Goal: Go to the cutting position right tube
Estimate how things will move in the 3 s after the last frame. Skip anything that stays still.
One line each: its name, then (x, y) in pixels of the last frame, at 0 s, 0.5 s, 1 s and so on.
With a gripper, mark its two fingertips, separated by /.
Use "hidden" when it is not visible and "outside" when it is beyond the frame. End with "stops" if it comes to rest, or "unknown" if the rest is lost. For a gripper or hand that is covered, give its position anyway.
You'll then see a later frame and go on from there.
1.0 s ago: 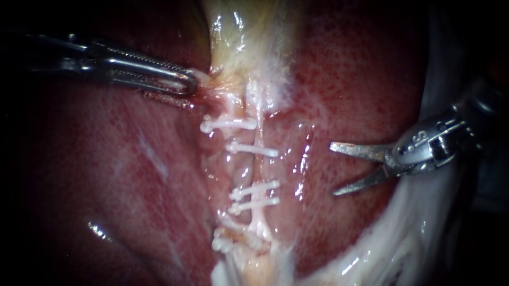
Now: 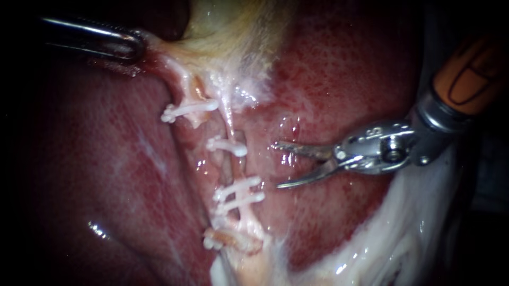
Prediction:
thin clipped tissue tube: (238, 156) (235, 157) (225, 158) (225, 158) (235, 158) (231, 159) (228, 159)
right gripper: (273, 145)/(275, 187) (241, 155)/(241, 189) (227, 157)/(231, 189) (222, 161)/(225, 193) (214, 162)/(221, 195) (192, 168)/(202, 199) (179, 172)/(191, 202)

